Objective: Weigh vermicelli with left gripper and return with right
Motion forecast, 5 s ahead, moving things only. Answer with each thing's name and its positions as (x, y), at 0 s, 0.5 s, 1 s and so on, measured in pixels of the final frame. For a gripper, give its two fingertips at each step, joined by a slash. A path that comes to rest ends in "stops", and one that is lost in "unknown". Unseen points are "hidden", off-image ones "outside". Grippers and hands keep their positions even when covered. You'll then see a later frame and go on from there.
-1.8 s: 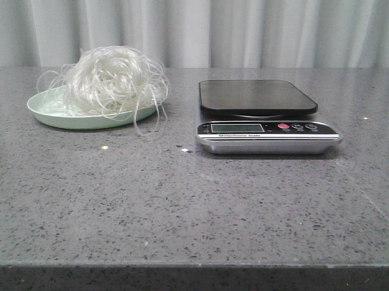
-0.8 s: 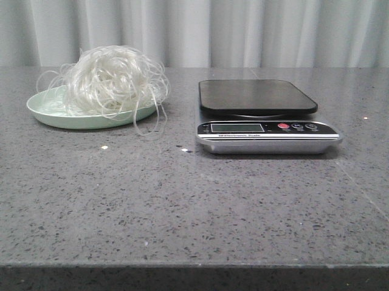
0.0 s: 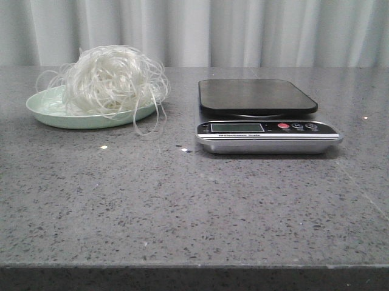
white vermicelli bundle: (113, 83) (113, 83) (113, 83) (115, 85) (116, 85) (112, 74) (157, 36) (244, 4) (260, 57) (263, 65) (260, 66)
left gripper: outside outside (79, 36)/(113, 41) (88, 56)/(116, 60) (98, 74)/(117, 77) (99, 59)/(109, 59) outside outside (249, 8)/(259, 9) (247, 31)/(264, 33) (233, 21)/(260, 20)

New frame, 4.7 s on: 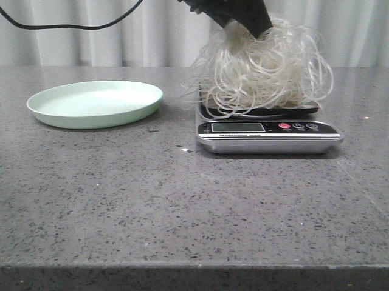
white vermicelli bundle: (263, 66) (258, 65) (256, 66) (256, 66) (256, 66) (256, 66) (256, 66) (256, 66) (256, 66) (253, 73) (250, 74)
left gripper: (244, 33)/(263, 35) (227, 14)/(258, 12) outside outside outside outside outside outside outside outside outside
right gripper: outside outside outside outside outside outside outside outside (256, 19)/(284, 17) (239, 59)/(268, 55) (236, 72)/(256, 65)

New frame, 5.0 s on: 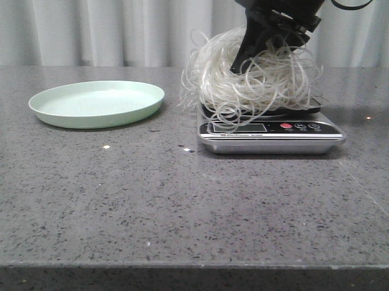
white vermicelli bundle: (250, 74) (250, 52) (210, 2) (135, 33) (106, 67) (105, 72) (101, 77) (99, 80) stops
right gripper: (236, 72)/(256, 65) (238, 37)/(256, 33) outside (85, 9)/(106, 10) (89, 34)/(112, 34) (89, 49)/(112, 47) (77, 40)/(111, 41) outside outside outside outside

